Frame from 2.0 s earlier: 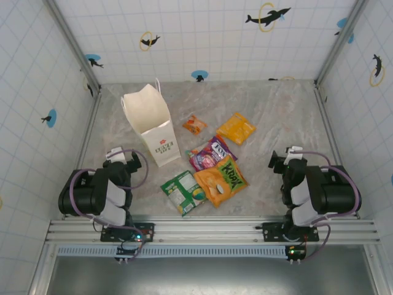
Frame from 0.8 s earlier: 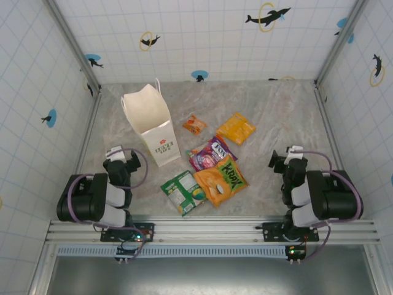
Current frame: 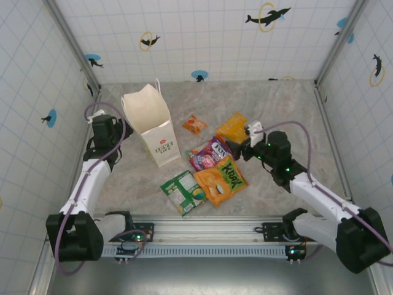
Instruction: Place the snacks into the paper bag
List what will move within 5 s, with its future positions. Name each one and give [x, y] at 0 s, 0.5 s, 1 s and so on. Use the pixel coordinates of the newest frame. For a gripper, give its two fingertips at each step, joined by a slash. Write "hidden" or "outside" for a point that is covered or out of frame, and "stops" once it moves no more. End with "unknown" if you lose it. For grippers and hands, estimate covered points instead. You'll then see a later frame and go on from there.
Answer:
orange and green chips bag: [221, 181] [221, 181] [221, 181] [221, 181] [221, 181] [221, 181] [221, 181] [221, 182] [218, 178] [215, 162] [204, 150]
robot's left gripper: [108, 132]/[125, 121] [116, 139]/[131, 129] [115, 137]/[129, 126] [122, 130]/[136, 120] [114, 128]/[129, 118] [106, 132]/[123, 123] [109, 127]/[128, 125] [126, 127]/[142, 130] [131, 127]/[145, 130] [142, 119]/[152, 123] [166, 131]/[174, 138]
robot's right gripper: [227, 141]/[244, 129] [188, 144]/[199, 126] [169, 148]/[175, 130] [165, 163]/[170, 146] [178, 154]/[185, 137] [225, 161]/[236, 149] [232, 179]/[242, 168] [231, 183]/[235, 176] [233, 178]/[233, 178] [234, 159]/[234, 159] [220, 145]/[220, 145]

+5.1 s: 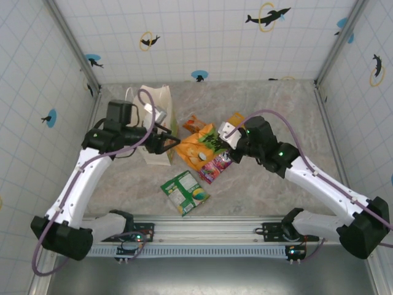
orange and green chips bag: [201, 147] [196, 148] [194, 147] [191, 138] [177, 104] [148, 65] [137, 60] [143, 82] [147, 100] [148, 112] [149, 123]
robot's left gripper: [171, 133]/[179, 142] [188, 139]/[195, 150] [191, 143]/[194, 148] [190, 138]/[190, 138] [176, 107]/[176, 107] [142, 66]/[142, 66] [135, 70]/[135, 70] [143, 89]/[143, 89] [144, 95]/[147, 95] [138, 92]/[149, 91] [158, 94]/[169, 96]
robot's right gripper: [218, 142]/[218, 142] [211, 144]/[211, 144] [211, 142]/[211, 142] [213, 142]/[219, 131] [226, 139]/[236, 130] [225, 139]/[235, 131] [224, 141]/[233, 133] [222, 143]/[230, 135] [221, 144]/[230, 136] [220, 147]/[229, 139] [225, 150]/[235, 150]

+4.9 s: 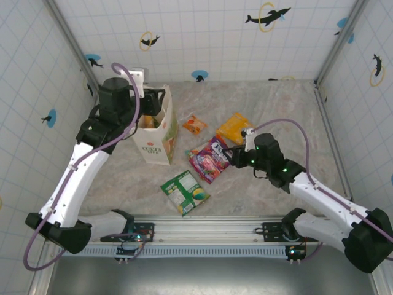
purple Fox's candy bag: [212, 159] [212, 159] [213, 163] [215, 168] [218, 168] [222, 168] [236, 139] [233, 112] [228, 111] [223, 115] [219, 119]
robot's left gripper: [152, 91]/[164, 91] [172, 107]/[181, 108] [176, 111]/[185, 112] [177, 112]/[186, 112] [178, 114]/[186, 115] [179, 113]/[188, 114] [193, 115]/[198, 122] [196, 124]/[202, 135] [202, 120]/[207, 133] [211, 120]/[214, 135] [214, 122]/[215, 129]
robot's right gripper: [223, 150]/[233, 148] [227, 163]/[237, 169] [226, 155]/[232, 162] [225, 154]/[230, 161] [227, 159]/[228, 160] [231, 158]/[231, 158] [241, 132]/[241, 132] [240, 103]/[240, 103] [237, 104]/[237, 104] [234, 108]/[234, 108] [233, 109]/[233, 109]

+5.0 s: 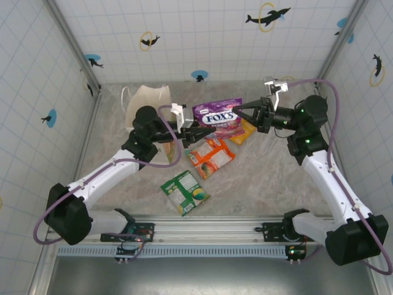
purple Fox's candy bag: [219, 119] [193, 99] [167, 79] [141, 59] hidden hidden hidden hidden hidden hidden hidden
robot's left gripper: [214, 122]/[215, 130] [211, 116]/[213, 119] [175, 68]/[178, 70] [142, 68]/[145, 68] [143, 93]/[146, 94] [143, 96]/[149, 97] [140, 89]/[152, 91] [157, 85]/[169, 89] [160, 86]/[171, 90] stops
robot's right gripper: [233, 109]/[233, 109] [238, 107]/[241, 101] [238, 112]/[245, 108] [230, 119]/[237, 116] [227, 121]/[235, 119] [225, 122]/[233, 120] [223, 128]/[231, 127] [227, 149]/[235, 154] [226, 159]/[232, 165] [228, 151]/[233, 157] [227, 151]/[233, 157]

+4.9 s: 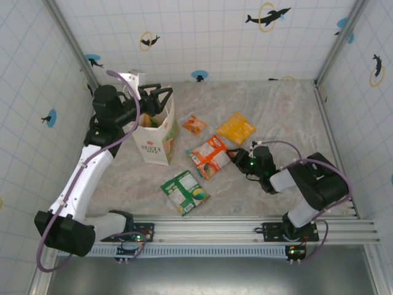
orange Fox's candy bag: [211, 157] [210, 158] [210, 159] [209, 160] [211, 159] [223, 145] [232, 126] [233, 116] [230, 119] [227, 122] [223, 119]
robot's left gripper: [161, 86]/[172, 90] [161, 86]/[172, 90] [162, 87]/[172, 90] [162, 87]/[173, 90] [163, 88]/[173, 92] [174, 94]/[182, 103] [188, 105]/[193, 120] [201, 116]/[207, 132] [213, 122]/[216, 137] [218, 121]/[220, 134] [220, 126]/[220, 130]
robot's right gripper: [227, 151]/[233, 157] [229, 149]/[235, 154] [230, 154]/[235, 159] [224, 151]/[226, 153] [226, 147]/[226, 147] [229, 133]/[229, 133] [243, 120]/[243, 120] [244, 111]/[244, 111] stops

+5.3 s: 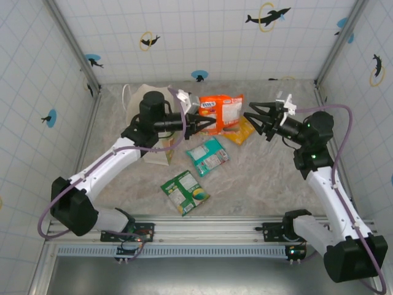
orange Fox's candy bag: [220, 114] [180, 72] [152, 57] [146, 62] [146, 90] [149, 100] hidden hidden hidden hidden hidden
robot's left gripper: [214, 118]/[215, 121] [170, 70]/[173, 72] [150, 64]/[153, 65] [142, 64]/[145, 65] [145, 94]/[149, 95] [140, 91]/[151, 93] [137, 87]/[153, 90] [141, 121]/[155, 120] [145, 158]/[157, 154] [146, 163]/[157, 158] [146, 163]/[157, 159]
robot's right gripper: [245, 113]/[250, 104] [243, 119]/[250, 113] [237, 122]/[243, 116] [235, 123]/[241, 117] [233, 125]/[239, 119] [232, 126]/[238, 120] [218, 141]/[224, 137] [204, 168]/[211, 167] [205, 199]/[214, 202] [199, 197]/[206, 201] [199, 196]/[200, 196]

